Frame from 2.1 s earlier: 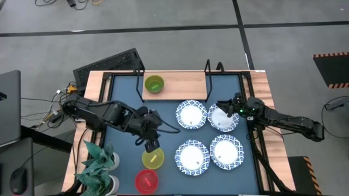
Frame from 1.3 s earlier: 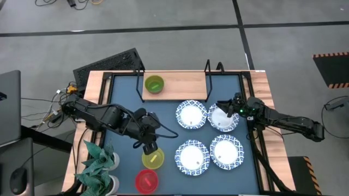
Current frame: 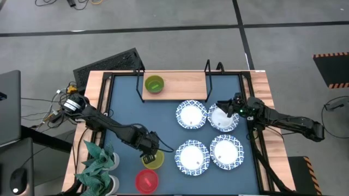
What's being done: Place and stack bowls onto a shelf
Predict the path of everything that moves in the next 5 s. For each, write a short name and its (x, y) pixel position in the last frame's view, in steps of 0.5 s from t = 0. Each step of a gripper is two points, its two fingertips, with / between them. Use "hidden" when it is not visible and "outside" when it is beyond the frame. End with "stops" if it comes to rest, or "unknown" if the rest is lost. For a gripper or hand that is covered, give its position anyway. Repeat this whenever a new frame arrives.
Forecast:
yellow bowl: (153, 158) (153, 157) (157, 144) (161, 140) (169, 124) (170, 86) (165, 84) (160, 82) (155, 81) stops
robot's left gripper: (150, 145)/(152, 151) (151, 145)/(151, 147) (154, 136)/(154, 136) (159, 132)/(159, 132) (167, 115)/(167, 115) (166, 77)/(166, 77) (154, 59)/(154, 59) (153, 67)/(153, 67) (152, 73)/(152, 73) stops

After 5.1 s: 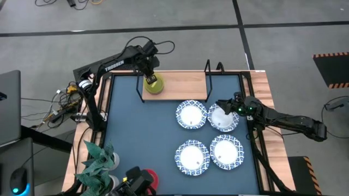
red bowl: (147, 181) (147, 181) (147, 181) (147, 181) (147, 181) (147, 181) (147, 181) (147, 181) (147, 181) (148, 182) (149, 174)
robot's left gripper: (152, 75)/(152, 75) (151, 72)/(153, 76) (153, 67)/(154, 68) (153, 91)/(153, 91) (154, 131)/(154, 132) (152, 150)/(152, 159) (151, 162)/(150, 171) (150, 164)/(150, 172) (150, 167)/(150, 175) (152, 171)/(151, 174) (150, 166)/(150, 166)

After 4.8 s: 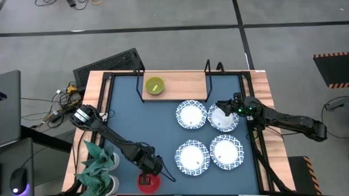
red bowl: (149, 182) (150, 161) (164, 119) (166, 79) (160, 77) (154, 82) stops
robot's left gripper: (152, 171)/(152, 171) (149, 153)/(149, 153) (159, 113)/(159, 113) (162, 68)/(162, 68) (155, 65)/(155, 65) (153, 74)/(153, 74) (153, 74)/(153, 74) (153, 72)/(154, 74) (157, 65)/(158, 69) (156, 67)/(156, 68) (155, 73)/(155, 73)

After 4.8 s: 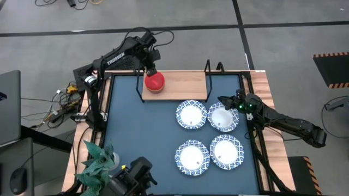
blue patterned white plate: (191, 114) (191, 114) (191, 114) (191, 114) (191, 114) (191, 114) (191, 113) (189, 111) (191, 95) (187, 79) (186, 82)
robot's left gripper: (155, 70)/(155, 70) (157, 67)/(157, 67) (178, 97)/(177, 99) (182, 113)/(179, 119) (183, 120)/(180, 126) (184, 121)/(182, 126) (183, 124)/(183, 125) (182, 120)/(182, 120) (185, 107)/(185, 107) (183, 91)/(183, 91) (181, 92)/(181, 92)

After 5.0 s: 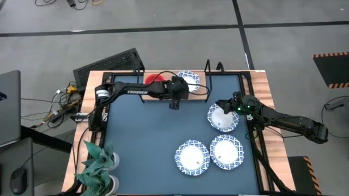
blue patterned white plate: (223, 117) (223, 117) (223, 117) (223, 117) (221, 117) (219, 118) (216, 119) (215, 119) (211, 121) (207, 122) (207, 122)
robot's left gripper: (181, 92)/(181, 92) (181, 89)/(180, 93) (185, 85)/(184, 91) (183, 85)/(183, 91) (184, 89)/(184, 94) (184, 91)/(184, 97) (187, 101)/(187, 106) (186, 97)/(186, 103) (176, 89)/(177, 95) (177, 92)/(178, 98) (193, 108)/(191, 114)
robot's right gripper: (216, 102)/(219, 101) (216, 102)/(219, 101) (216, 102)/(219, 101) (220, 102)/(220, 102) (216, 115)/(216, 115) (199, 121)/(199, 120) (211, 109)/(212, 108) (213, 117)/(213, 116) (194, 124)/(194, 124) (205, 110)/(205, 110) (222, 100)/(222, 100)

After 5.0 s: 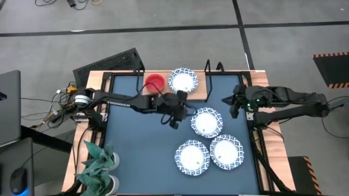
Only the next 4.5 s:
blue patterned white plate: (207, 122) (207, 122) (207, 122) (207, 122) (208, 119) (211, 115) (211, 106) (195, 81) (186, 76) (185, 78)
robot's left gripper: (193, 108)/(191, 114) (194, 120)/(191, 125) (195, 125)/(192, 129) (197, 125)/(194, 129) (197, 124)/(197, 124) (201, 123)/(201, 123) (201, 116)/(201, 116) (185, 90)/(185, 90) (178, 87)/(178, 87) (178, 86)/(178, 86)
robot's right gripper: (222, 100)/(222, 100) (222, 101)/(222, 100) (223, 102)/(224, 101) (223, 102)/(224, 101) (223, 102)/(224, 101) (224, 99)/(224, 99) (227, 96)/(227, 95) (232, 89)/(233, 88) stops

